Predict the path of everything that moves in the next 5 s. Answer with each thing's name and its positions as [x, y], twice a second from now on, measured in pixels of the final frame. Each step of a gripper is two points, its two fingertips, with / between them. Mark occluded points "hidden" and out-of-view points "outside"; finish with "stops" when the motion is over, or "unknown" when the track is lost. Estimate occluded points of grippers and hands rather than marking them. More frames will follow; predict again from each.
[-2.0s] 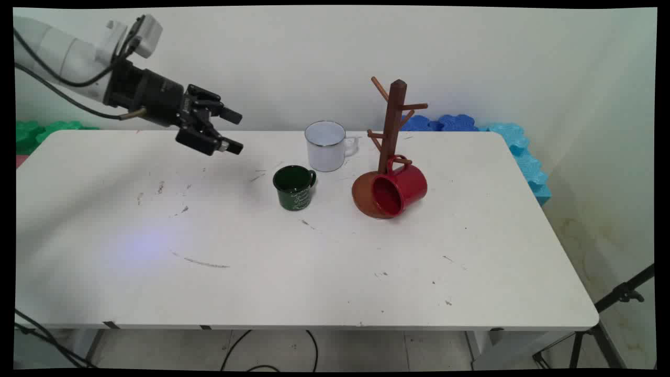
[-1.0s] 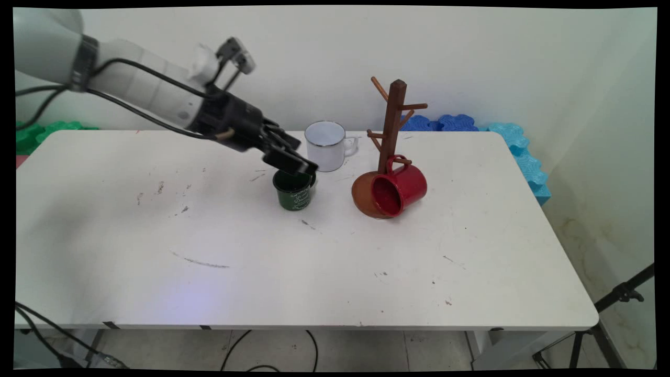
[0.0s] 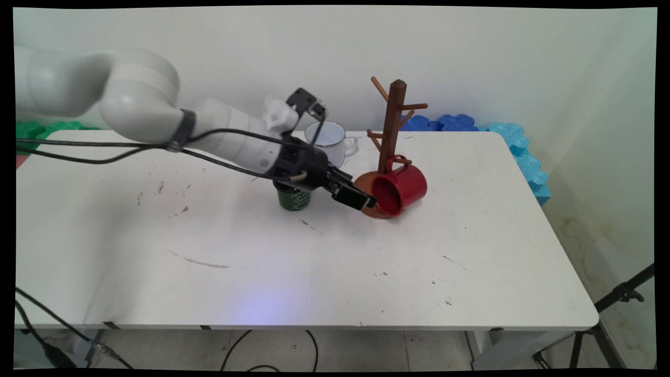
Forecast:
black two-finger gripper: [375, 203]/[352, 179] [388, 206]/[366, 183] [403, 210]/[380, 186] [411, 212]/[390, 189] [417, 215]/[395, 191] [421, 215]/[398, 192] [425, 214]/[401, 192] [421, 208]/[406, 194] [417, 202]/[411, 197] [418, 202]/[413, 196] [424, 202]/[418, 196]

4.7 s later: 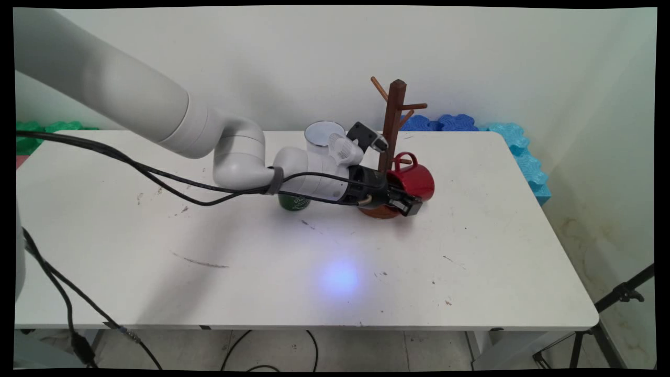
red mug: [407, 185] [415, 185] [422, 188] [420, 187] [412, 182] [403, 177] [389, 169] [360, 165] [319, 176] [296, 185] [287, 200]
black two-finger gripper: [420, 201]/[415, 196] [427, 202]/[422, 197] [433, 205]/[427, 200] [431, 204]/[426, 199] [421, 201]/[416, 195] [409, 198]/[405, 191] [392, 192]/[388, 185] [358, 189]/[356, 182] [311, 198]/[311, 191] [286, 207]/[287, 199] [274, 221]/[277, 214]

